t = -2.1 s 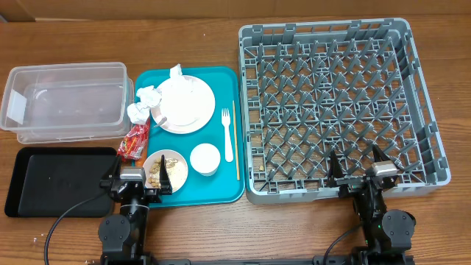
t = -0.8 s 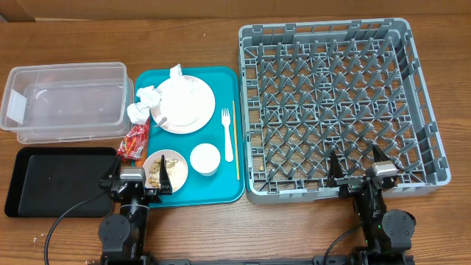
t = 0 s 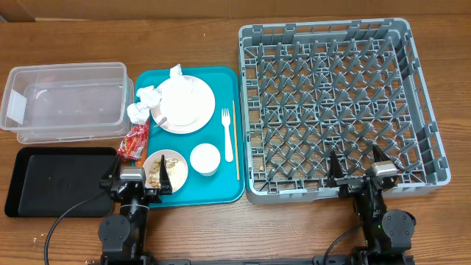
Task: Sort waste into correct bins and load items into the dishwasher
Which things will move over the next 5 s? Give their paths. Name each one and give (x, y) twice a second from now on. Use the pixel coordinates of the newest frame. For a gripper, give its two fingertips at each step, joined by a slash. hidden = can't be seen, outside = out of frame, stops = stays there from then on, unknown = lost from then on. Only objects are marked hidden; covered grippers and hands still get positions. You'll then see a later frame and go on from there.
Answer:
crumpled white napkin: (144, 105) (144, 105) (144, 105) (144, 105) (144, 105) (144, 105) (144, 105) (144, 105) (144, 105) (145, 105) (155, 111)
red snack wrapper: (135, 140) (135, 140) (135, 140) (135, 140) (135, 140) (135, 140) (135, 140) (135, 140) (135, 140) (135, 140) (144, 146)
robot's left gripper: (121, 156)/(161, 156) (121, 156)/(161, 156) (127, 153)/(168, 156) (118, 136)/(164, 145) (138, 102)/(178, 107) (138, 116)/(173, 112) (133, 108)/(168, 104) (134, 101)/(167, 97) (136, 102)/(168, 98) (141, 99)/(163, 97) (154, 102)/(154, 101)

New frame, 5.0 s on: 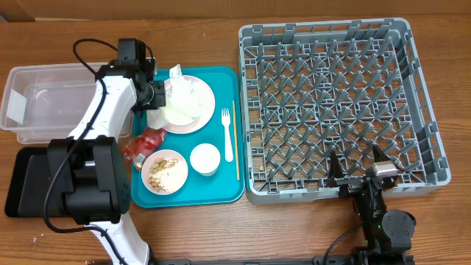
crumpled white napkin: (155, 111) (144, 99) (112, 76) (37, 96) (54, 110) (67, 102) stops
white paper napkin: (182, 91) (182, 91) (182, 91) (182, 91) (182, 91) (182, 91) (182, 93) (182, 94) (180, 93) (168, 79) (145, 71)
red snack wrapper: (143, 146) (152, 149) stops
robot's left gripper: (153, 102)/(155, 102) (147, 83)/(147, 83) (102, 61)/(102, 61) (21, 85)/(22, 84) (12, 109)/(40, 82) (46, 79)/(72, 53) (139, 63)/(175, 53) (158, 80)/(193, 78) (170, 86)/(183, 86) (174, 81)/(175, 81) (125, 45)/(125, 45)

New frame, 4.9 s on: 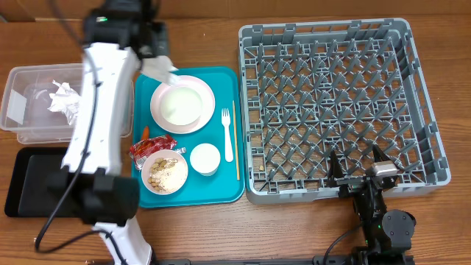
white paper napkin: (159, 68) (91, 82) (99, 99) (97, 106) (97, 106) hidden hidden hidden hidden hidden (97, 106)
robot's left gripper: (144, 45)/(144, 45) (76, 67)/(76, 67) (77, 87)/(92, 79) (74, 93)/(99, 79) (96, 104)/(120, 92) (118, 144)/(142, 135) (126, 148)/(149, 142) (130, 148)/(150, 145) (132, 145)/(148, 143) (132, 144)/(149, 142) (136, 148)/(146, 147)

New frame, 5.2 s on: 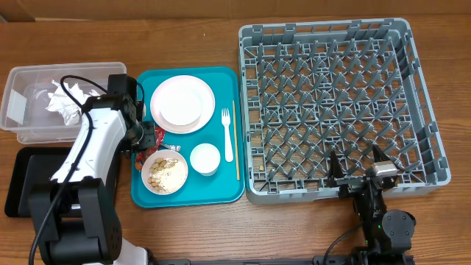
red snack wrapper: (152, 144) (150, 137) (148, 123) (118, 84) (107, 95) (110, 103) (113, 102) hidden hidden (113, 102) (113, 102)
robot's left gripper: (139, 148)/(143, 148) (141, 149)/(141, 149) (137, 121)/(137, 121) (103, 93)/(103, 93) (81, 92)/(81, 92) (80, 103)/(103, 90) (93, 113)/(124, 97) (126, 126)/(153, 116) (164, 145)/(179, 141) (178, 160)/(189, 157) (177, 162)/(186, 159)

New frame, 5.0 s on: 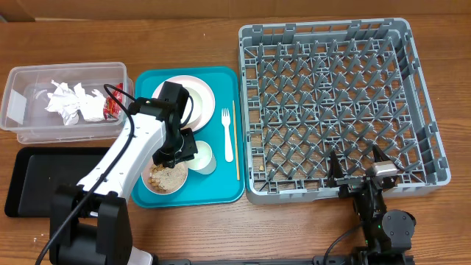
robot's left gripper: (177, 162)/(186, 159) (179, 161)/(189, 157) (180, 147)/(191, 143) (160, 142)/(174, 136) (164, 152)/(180, 145) (171, 152)/(185, 146) (168, 151)/(181, 146) (171, 158)/(183, 152) (172, 163)/(184, 157) (175, 168)/(185, 162) (177, 167)/(184, 163)

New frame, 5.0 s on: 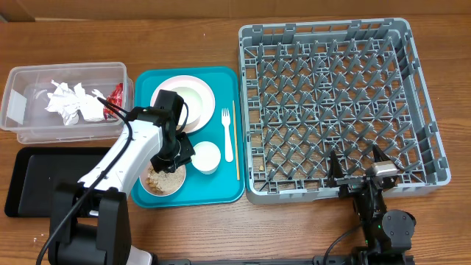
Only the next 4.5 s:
pink bowl with food scraps: (163, 174) (162, 174) (162, 174) (162, 174) (162, 174) (160, 175) (156, 177) (137, 165) (119, 152) (100, 140)
robot's left gripper: (177, 167)/(184, 163) (177, 166)/(183, 163) (175, 167)/(183, 163) (175, 166)/(183, 161) (176, 165)/(184, 161) (178, 167)/(181, 166) (176, 169)/(177, 169) (172, 147)/(172, 147) (148, 132)/(149, 132) (121, 130)/(121, 129)

